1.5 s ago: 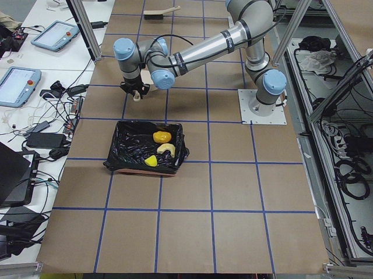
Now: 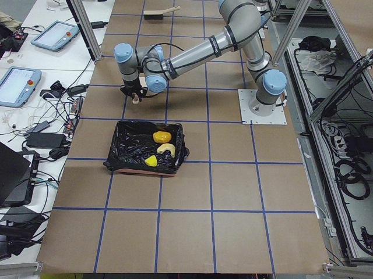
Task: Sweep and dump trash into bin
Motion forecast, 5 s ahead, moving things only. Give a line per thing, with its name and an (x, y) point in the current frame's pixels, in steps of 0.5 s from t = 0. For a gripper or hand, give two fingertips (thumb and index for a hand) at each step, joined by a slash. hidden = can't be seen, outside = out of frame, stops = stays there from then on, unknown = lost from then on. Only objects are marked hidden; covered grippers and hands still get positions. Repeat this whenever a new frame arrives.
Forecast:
person's hand: outside outside outside (45, 4)/(49, 6) (46, 6)/(49, 9) (46, 8)/(49, 12) stops
robot's left gripper: (135, 100)/(141, 101) (135, 100)/(141, 100) (130, 96)/(144, 97) (134, 76)/(150, 76) (143, 46)/(159, 43) (164, 32)/(172, 22) (174, 34)/(176, 22) stops

